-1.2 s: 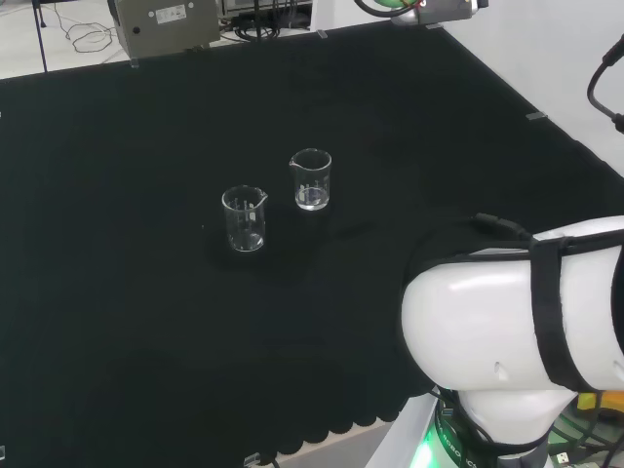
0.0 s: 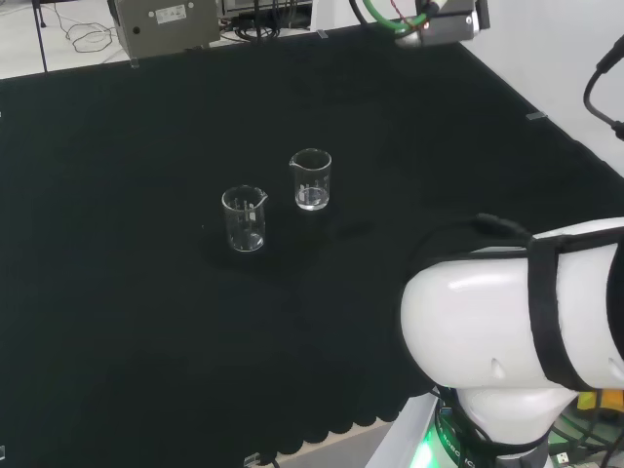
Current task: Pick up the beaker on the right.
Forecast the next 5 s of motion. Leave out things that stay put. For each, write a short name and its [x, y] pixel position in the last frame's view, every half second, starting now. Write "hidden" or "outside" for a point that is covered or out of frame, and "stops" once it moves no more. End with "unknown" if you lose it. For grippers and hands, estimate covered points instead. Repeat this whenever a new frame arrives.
robot's hand: outside outside [338, 16] [336, 35] [344, 71] [342, 97] [336, 126] [324, 139] [320, 147] [312, 151] [306, 157]

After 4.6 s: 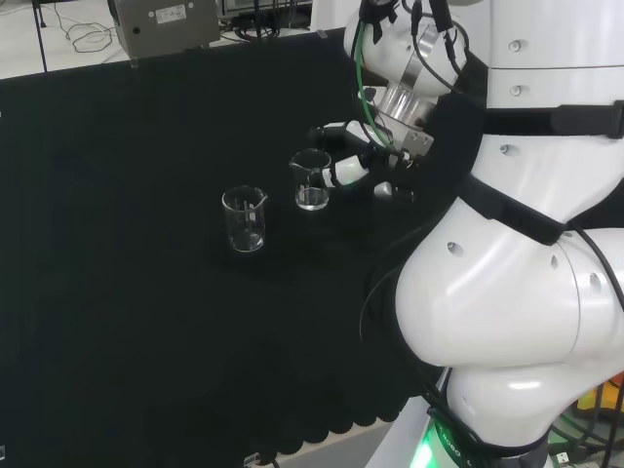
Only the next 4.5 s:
clear glass beaker with liquid: [311, 179] [311, 179] [311, 179] [311, 179] [311, 179] [311, 179] [311, 179] [311, 177] [311, 175] [318, 157]
robot's hand: [311, 153] [305, 157] [308, 168] [306, 168] [306, 168] [303, 167] [301, 168] [301, 168] [298, 164] [302, 145]

